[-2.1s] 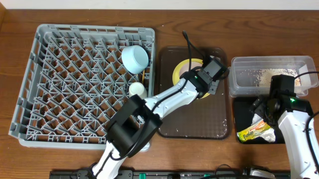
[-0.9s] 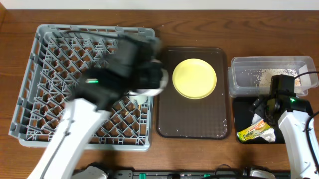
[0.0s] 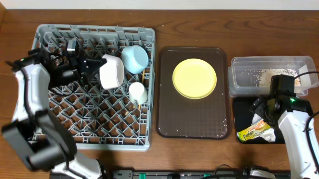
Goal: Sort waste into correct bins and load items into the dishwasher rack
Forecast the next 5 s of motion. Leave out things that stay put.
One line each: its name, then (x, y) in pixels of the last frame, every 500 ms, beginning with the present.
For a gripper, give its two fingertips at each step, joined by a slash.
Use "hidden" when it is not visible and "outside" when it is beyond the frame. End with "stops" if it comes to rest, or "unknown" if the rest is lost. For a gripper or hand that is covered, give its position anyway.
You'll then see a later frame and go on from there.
pale pink bowl: (112, 72) (108, 78) (109, 79) (110, 81) (108, 83) (106, 86) stops
yellow plate: (194, 79) (194, 79) (194, 79) (194, 79) (194, 79) (194, 79) (194, 79) (194, 79) (194, 79) (192, 81) (197, 72)
left gripper: (106, 60)/(106, 63) (99, 65)/(99, 68) (100, 65)/(99, 71) (100, 64)/(98, 75) (95, 64)/(93, 76) (106, 67)/(101, 78) (169, 69)/(167, 85) (204, 71)/(209, 92) (208, 74)/(214, 90) (207, 79)/(211, 86) (213, 77)/(216, 81)

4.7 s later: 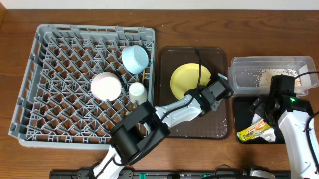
yellow plate: (191, 83) (186, 63) (130, 42) (117, 50) (119, 49) (121, 49) stops
left gripper: (206, 82)/(210, 86) (199, 66)/(202, 70) (132, 28)/(132, 31) (114, 32)/(113, 36) (112, 31)/(108, 40) (111, 30)/(103, 45) (99, 39)/(90, 55) (86, 52)/(78, 65) (81, 58)/(73, 70) stops
right gripper: (251, 109)/(261, 117) (251, 109)/(261, 117) (251, 109)/(261, 117) (251, 109)/(261, 117) (251, 109)/(261, 117) (251, 109)/(261, 117) (251, 109)/(261, 117) (251, 109)/(261, 117) (258, 112)/(272, 110) (264, 112)/(287, 99) (245, 96)/(280, 94)

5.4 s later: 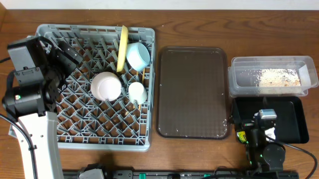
left gripper: (81, 58)/(73, 70) (81, 58)/(73, 70) (81, 58)/(73, 70) (81, 60)/(77, 73) (82, 74)/(96, 89) (84, 82)/(101, 92) (86, 91)/(106, 94) (87, 98)/(111, 97) (87, 99)/(115, 100) stops

